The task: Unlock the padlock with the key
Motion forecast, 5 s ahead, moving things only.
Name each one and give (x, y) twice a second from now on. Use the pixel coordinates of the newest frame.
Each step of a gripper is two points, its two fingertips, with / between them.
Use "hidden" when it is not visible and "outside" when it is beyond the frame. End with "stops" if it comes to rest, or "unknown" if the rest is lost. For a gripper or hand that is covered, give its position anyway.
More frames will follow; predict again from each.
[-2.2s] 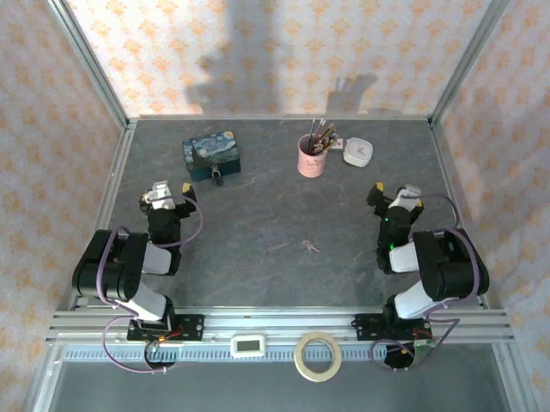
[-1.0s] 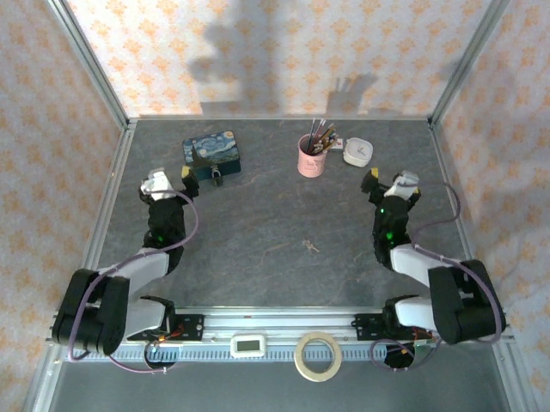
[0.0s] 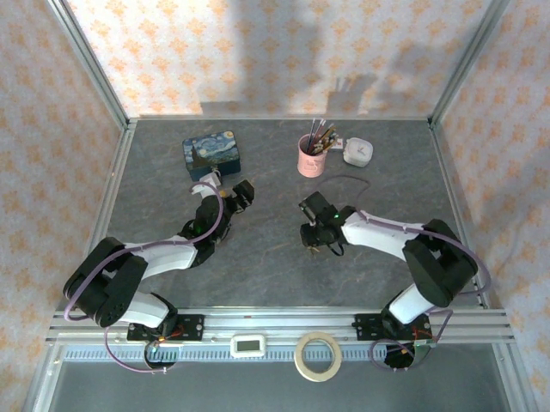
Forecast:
small silver keys on ring: (310, 246) (310, 246) (294, 219) (282, 205) (277, 203) stops
robot's left gripper: (224, 191)/(245, 181) (223, 191)/(244, 180) (250, 200)/(264, 188) (261, 197)/(268, 188) (273, 191)/(275, 188) (274, 190)/(274, 190) (276, 193)/(276, 193) (272, 189)/(272, 189) (273, 193)/(273, 193) (271, 194)/(274, 191) (259, 178)/(268, 171)
robot's right gripper: (307, 237)/(318, 234) (309, 240)/(309, 240) (297, 215)/(298, 215) (283, 202)/(283, 202) (280, 201)/(280, 201) (283, 199)/(292, 195) (279, 204)/(287, 198) (281, 211)/(289, 205) (274, 205)/(281, 199) (275, 201)/(275, 200) (278, 197)/(278, 197)

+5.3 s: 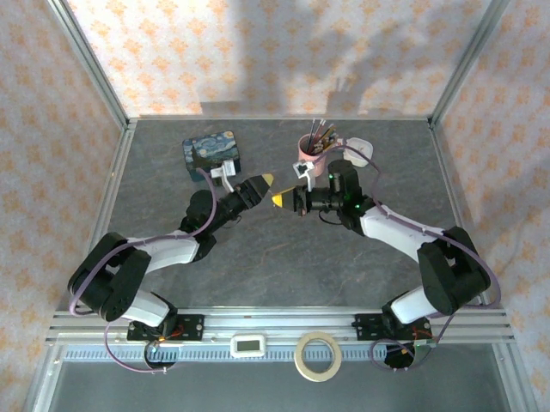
robot's right gripper: (275, 198)/(275, 198) (275, 196)/(275, 196) (275, 194)/(279, 191) (273, 194)/(281, 186) (269, 199)/(276, 192) (270, 196)/(276, 190) (275, 193)/(275, 193) (275, 192)/(275, 192) (272, 195)/(272, 195) stops

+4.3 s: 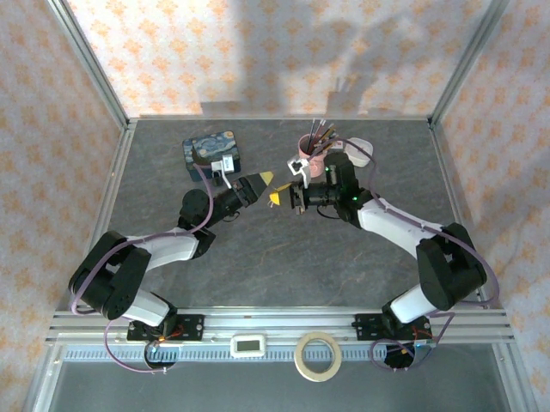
robot's right gripper: (272, 196)/(272, 196) (272, 196)/(272, 196) (271, 198)/(276, 193) (277, 190)/(283, 182) (272, 193)/(275, 189) stops

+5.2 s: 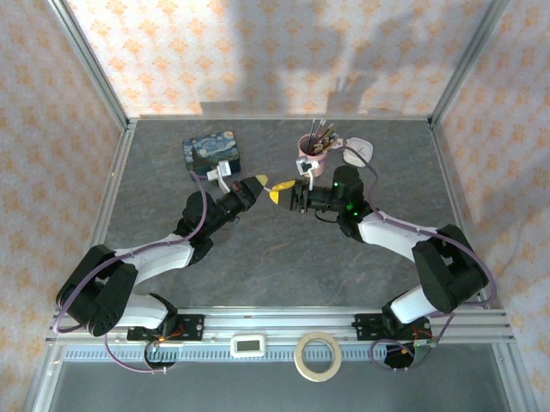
small silver keys on ring: (270, 191) (269, 192) (271, 193) (275, 193) (277, 194) (277, 194) (277, 194) (277, 195) (269, 211) (263, 213) (259, 210)
blue Starry Night box: (211, 155) (211, 155) (211, 155) (211, 155) (211, 154) (207, 150) (204, 154) (201, 173) (223, 179) (233, 177) (235, 178)
robot's left gripper: (266, 178)/(266, 178) (266, 178)/(266, 178) (235, 173)/(241, 165) (208, 187)/(222, 178) (207, 181)/(220, 174) (215, 171)/(219, 169) (217, 176)/(220, 174) (220, 197)/(221, 196) (240, 196)/(240, 195) (248, 195)/(249, 194) (251, 196)/(252, 195)
robot's right gripper: (270, 194)/(273, 190) (270, 194)/(270, 194) (272, 196)/(272, 196) (278, 196)/(278, 196) (280, 197)/(280, 197) (280, 197)/(280, 197) (280, 197)/(280, 197) (279, 198)/(279, 198) (271, 214)/(271, 214) (265, 215)/(265, 215) (260, 212)/(260, 212)

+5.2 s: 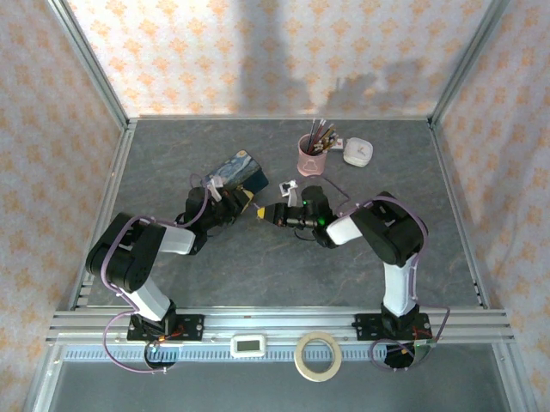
small silver keys on ring: (258, 209) (258, 209) (259, 209) (260, 208) (261, 207) (263, 208) (265, 210) (265, 211) (263, 212) (264, 213) (267, 217)
blue Starry Night box: (235, 179) (238, 179) (241, 180) (247, 182) (253, 187) (254, 187) (255, 186) (254, 187) (255, 188) (256, 190) (261, 191)
small dark padlock: (247, 194) (248, 194) (249, 193) (250, 192) (253, 192) (255, 194) (257, 197) (256, 199) (257, 203) (258, 204) (261, 208)
robot's left gripper: (251, 197)/(251, 196) (251, 196)/(251, 195) (252, 196)/(253, 195) (253, 193)/(253, 193) (256, 195)/(256, 194) (258, 197)/(259, 196) (261, 200)/(261, 199) (260, 200)/(260, 199) (260, 205)/(261, 205) (263, 201)/(263, 200) (271, 205)/(271, 204)
robot's right gripper: (259, 213)/(259, 213) (259, 212)/(259, 212) (260, 213)/(260, 213) (260, 209)/(260, 209) (261, 209)/(261, 209) (263, 209)/(263, 209) (267, 211)/(267, 211) (266, 211)/(266, 211) (264, 213)/(264, 214) (267, 208)/(272, 211) (283, 202)/(292, 202)

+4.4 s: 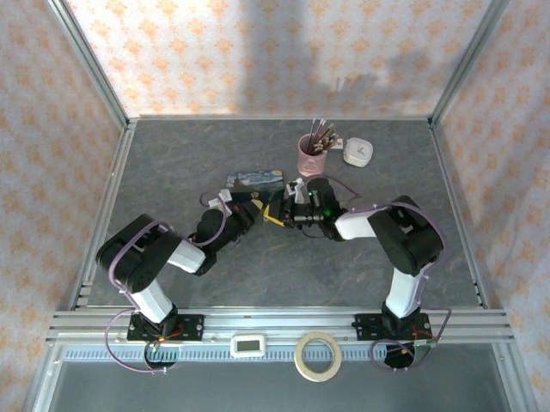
small silver keys on ring: (264, 213) (267, 216) (270, 219) (270, 222) (268, 222) (267, 223) (269, 226) (270, 226) (268, 222) stops
blue Starry Night box: (255, 190) (260, 191) (265, 192) (267, 193) (264, 194) (264, 194) (265, 196) (265, 197) (264, 197) (260, 196) (254, 196)
small dark padlock: (258, 203) (261, 207) (264, 211) (265, 213) (264, 213) (264, 214) (264, 212) (264, 210) (263, 209) (261, 207) (258, 207)
robot's left gripper: (261, 206)/(261, 205) (271, 200)/(271, 199) (270, 208)/(271, 207) (267, 213)/(267, 212) (265, 214)/(265, 213) (264, 214)/(265, 214) (265, 214)/(265, 214) (265, 211)/(266, 210) (265, 212)/(265, 211) (264, 212)/(265, 211) (260, 211)/(261, 211)
robot's right gripper: (265, 212)/(268, 215) (278, 205)/(287, 206) (278, 208)/(287, 206) (271, 219)/(279, 217) (269, 221)/(277, 217) (271, 223)/(278, 219) (271, 230)/(279, 225) (272, 228)/(280, 222) (269, 223)/(276, 218) (270, 220)/(270, 220) (264, 222)/(264, 222)

